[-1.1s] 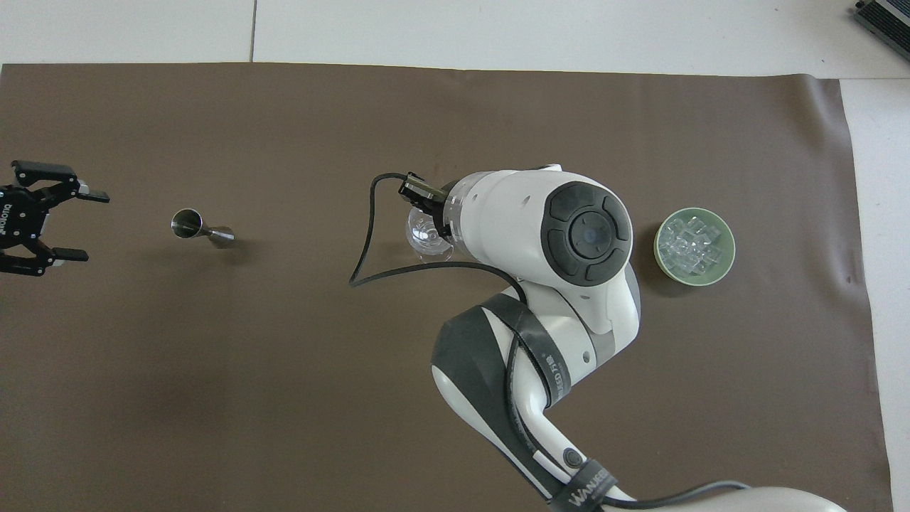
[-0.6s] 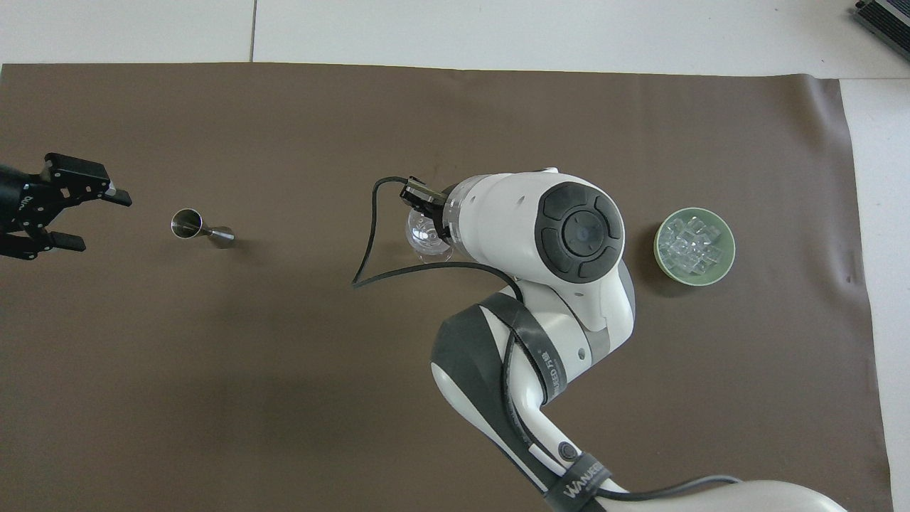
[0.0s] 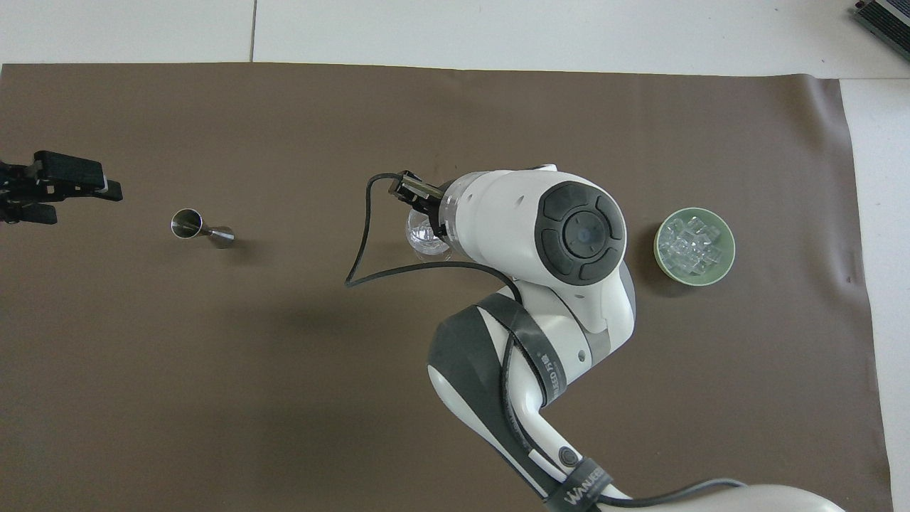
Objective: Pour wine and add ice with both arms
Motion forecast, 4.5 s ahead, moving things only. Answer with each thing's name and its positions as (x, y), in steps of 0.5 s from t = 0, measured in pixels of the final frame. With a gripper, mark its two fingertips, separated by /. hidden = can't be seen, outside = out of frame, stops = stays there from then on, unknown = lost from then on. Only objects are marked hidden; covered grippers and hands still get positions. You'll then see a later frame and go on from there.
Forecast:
robot's left gripper: (115, 192)/(54, 214) (54, 186)/outside (2, 208)/outside (38, 227)/outside (59, 243)/outside (81, 250)/outside (70, 265)/outside (56, 266)/outside (68, 273)/outside (73, 280)/outside
robot's right gripper: (447, 217)/(407, 194) (542, 183)/(483, 153) (642, 175)/(577, 150) (757, 195)/(683, 177) (841, 218)/(764, 204) (881, 226)/(803, 211) (864, 250)/(788, 236) (882, 254)/(803, 242) stops

